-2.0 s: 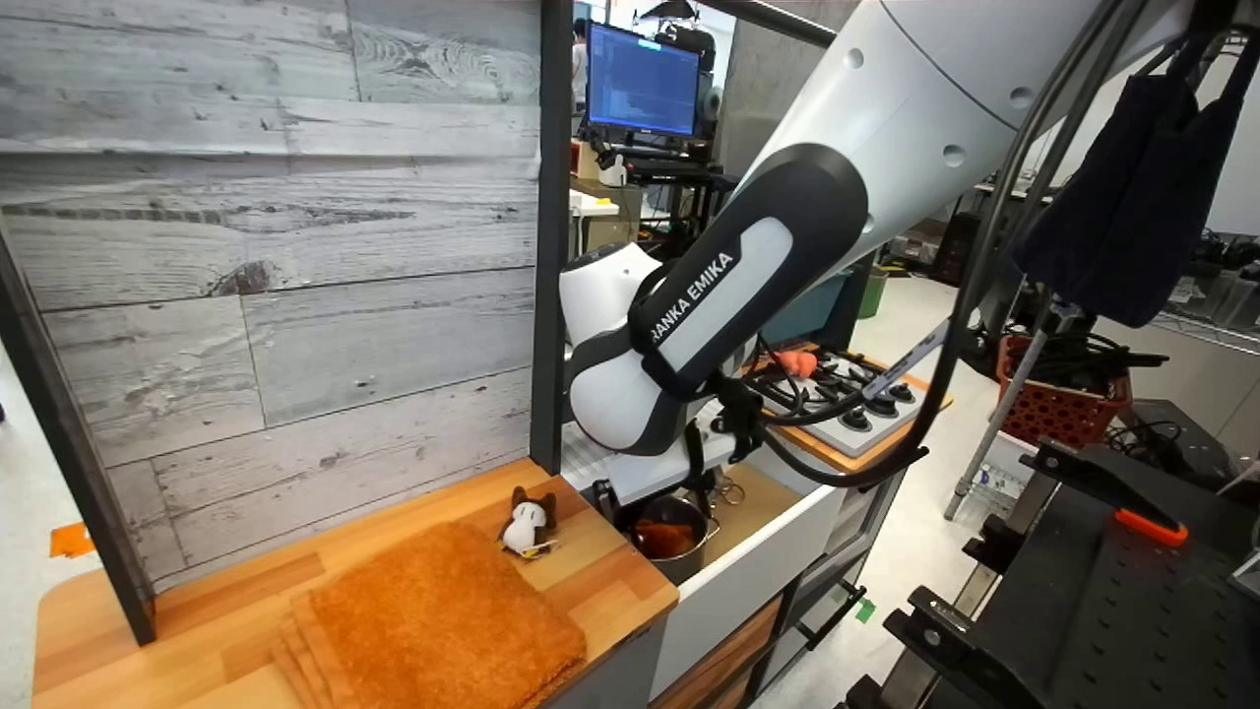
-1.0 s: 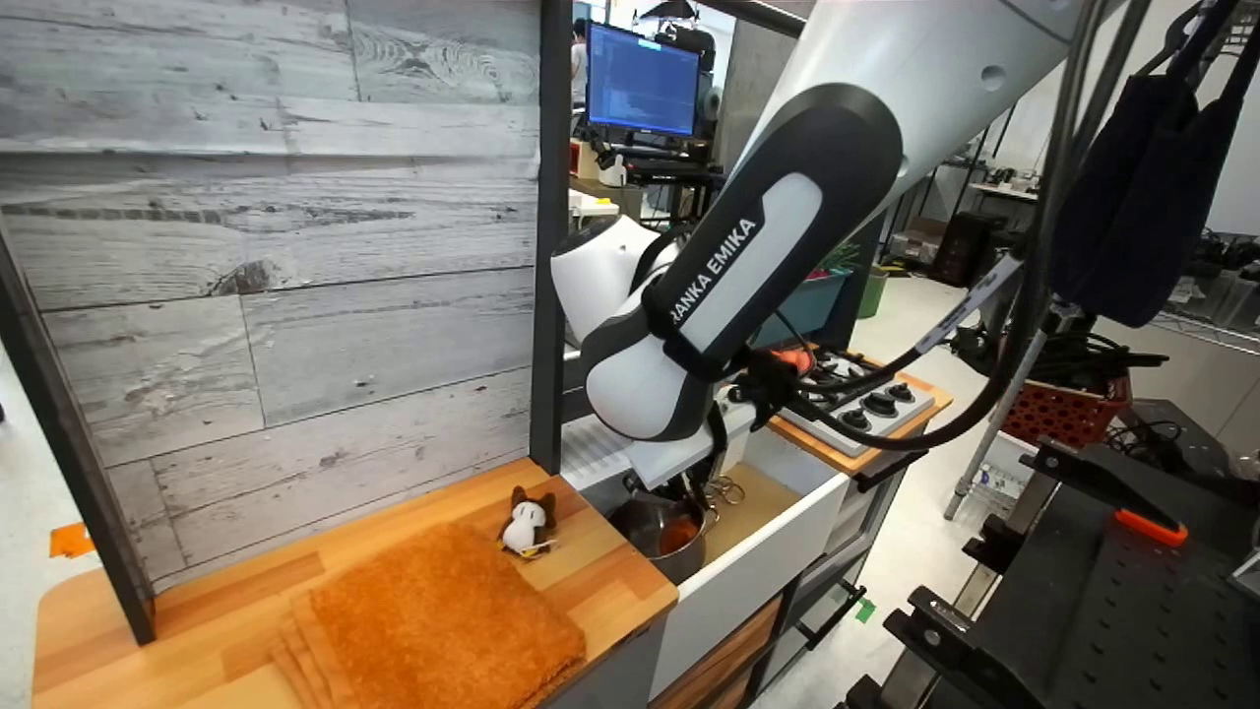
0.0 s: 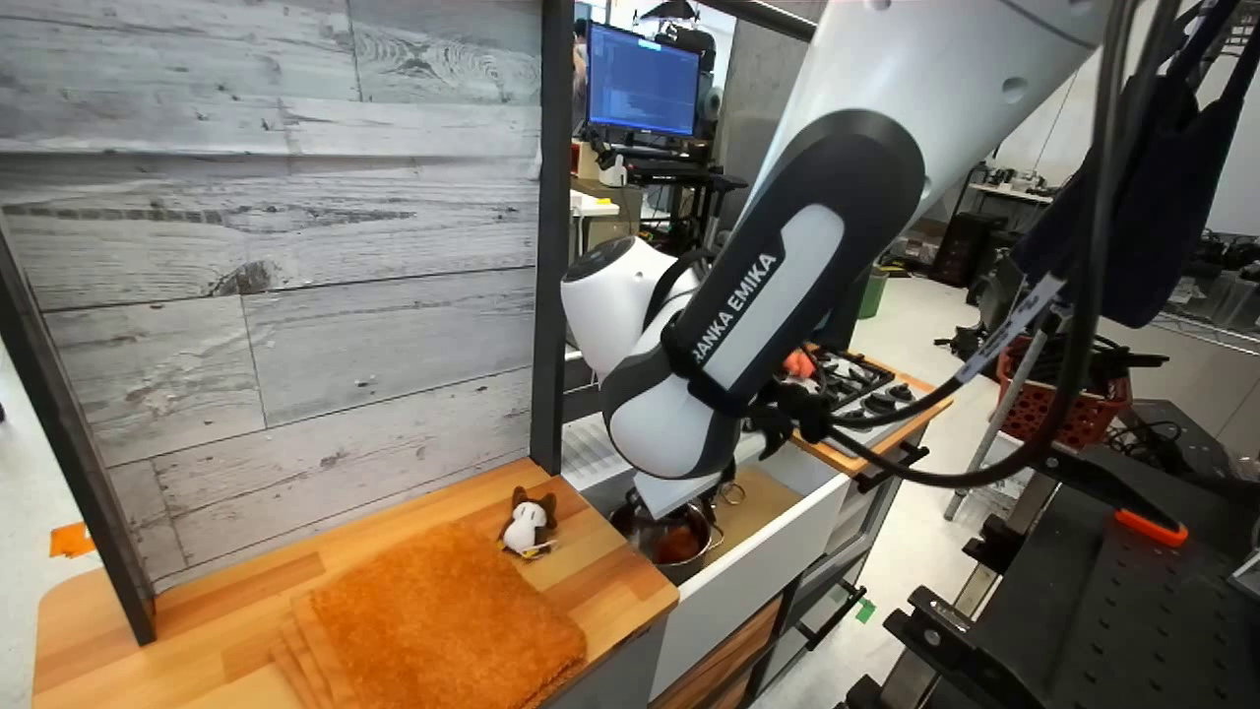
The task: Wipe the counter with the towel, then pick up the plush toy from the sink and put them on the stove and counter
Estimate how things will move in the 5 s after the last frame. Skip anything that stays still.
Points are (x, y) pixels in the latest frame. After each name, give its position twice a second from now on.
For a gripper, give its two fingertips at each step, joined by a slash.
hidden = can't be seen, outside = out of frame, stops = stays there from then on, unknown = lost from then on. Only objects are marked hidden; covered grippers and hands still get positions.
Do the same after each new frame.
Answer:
orange-brown plush toy: (671, 544) (664, 542) (659, 542) (659, 542) (659, 542) (659, 542) (659, 541) (657, 539) (648, 536) stops
gripper: (709, 517)/(695, 527) (712, 504)/(665, 536) (687, 473)/(623, 510) (691, 492)/(629, 528) (695, 495)/(630, 531) (698, 496)/(632, 531) (727, 514)/(663, 552) (710, 508)/(646, 542) (690, 489)/(627, 519) (676, 506)/(632, 527) (694, 504)/(631, 534)

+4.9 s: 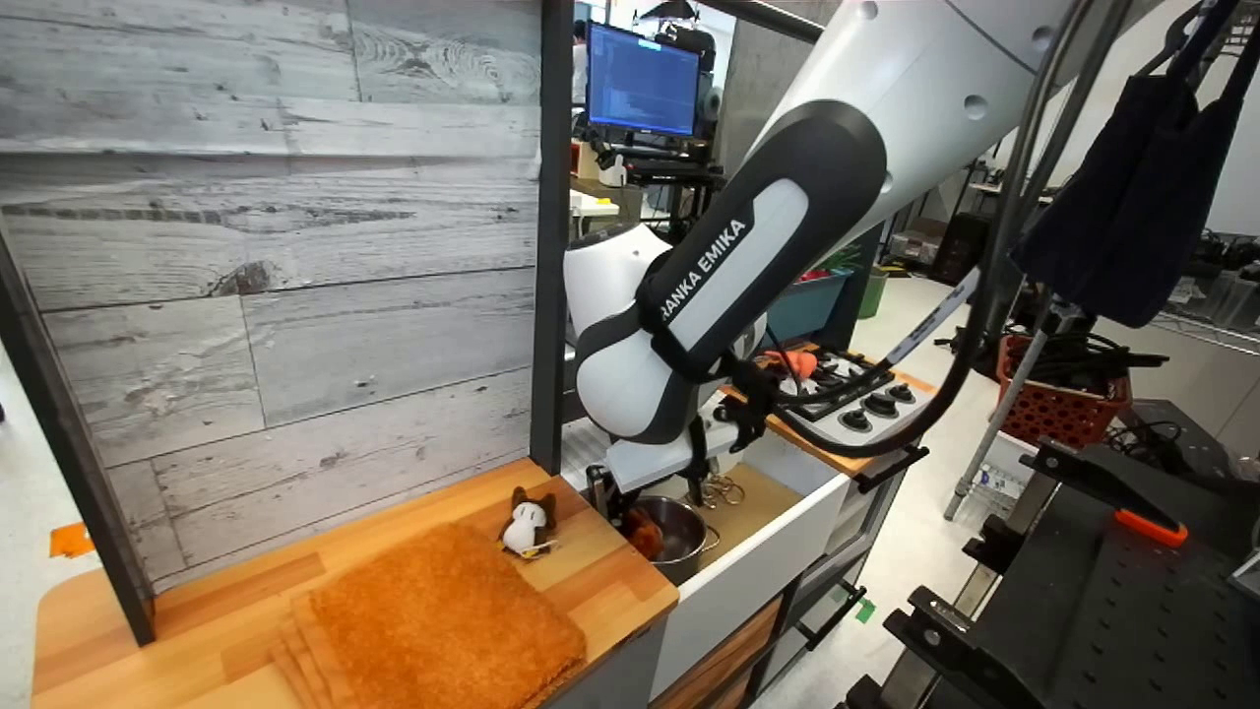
orange-brown plush toy: (642, 534) (642, 534) (644, 534) (645, 534) (647, 534) (641, 525) (622, 499) (626, 438) (664, 379) (724, 334) (783, 288)
gripper: (694, 502)/(632, 533) (691, 508)/(630, 537) (671, 513)/(630, 533) (667, 521)/(636, 535) (644, 527)/(643, 527) (638, 524)/(637, 525) (599, 497)/(598, 498) (606, 424)/(605, 424) (669, 307)/(667, 307) (751, 201)/(749, 201) (798, 242)/(797, 242)

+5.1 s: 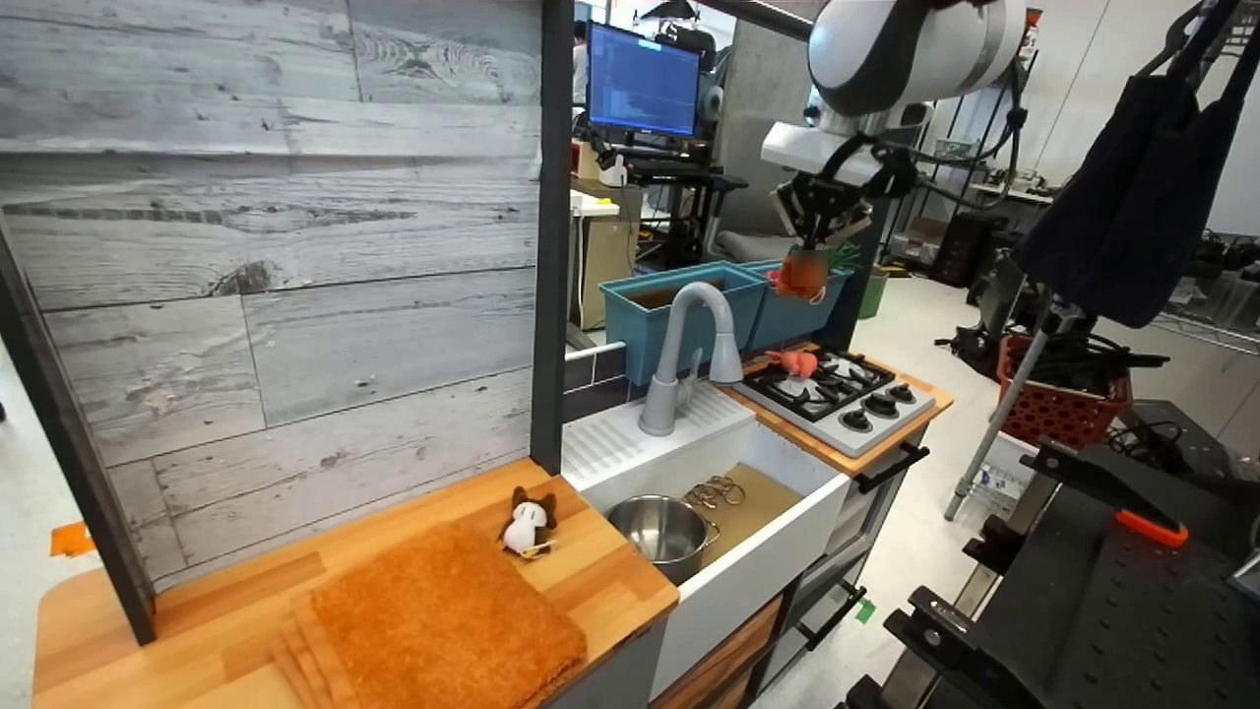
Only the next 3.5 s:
orange-brown plush toy: (799, 276) (822, 294) (845, 313) (830, 357) (868, 395) stops
gripper: (807, 264)/(806, 264) (852, 307)/(851, 307) (860, 303)/(859, 303) (849, 301)/(840, 295) (830, 313)/(793, 295) (813, 302)/(745, 283) (879, 245)/(780, 237) (887, 249)/(787, 243)

